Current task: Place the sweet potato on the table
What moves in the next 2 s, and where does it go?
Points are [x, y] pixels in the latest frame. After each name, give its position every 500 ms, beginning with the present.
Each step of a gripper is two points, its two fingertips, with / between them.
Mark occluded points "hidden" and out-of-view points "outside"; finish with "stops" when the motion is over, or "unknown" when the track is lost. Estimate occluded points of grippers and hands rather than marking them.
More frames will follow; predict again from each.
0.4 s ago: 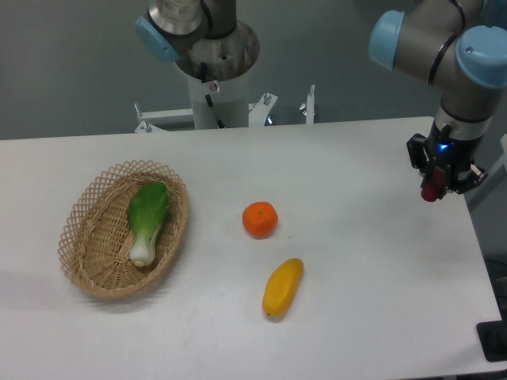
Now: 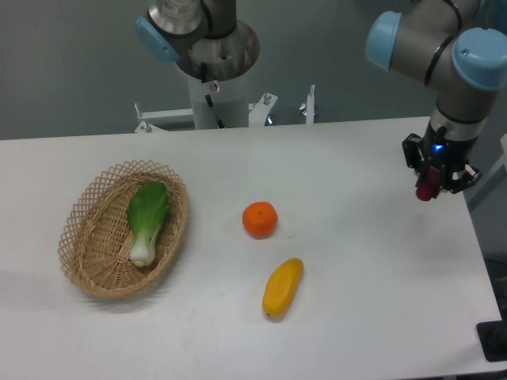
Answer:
purple sweet potato: [429, 185] [397, 181] [345, 184] [311, 192] [307, 199]
gripper: [434, 191]/[427, 186] [402, 185]/[395, 181] [347, 190]/[341, 185] [313, 196]/[305, 188] [324, 205]/[297, 176]

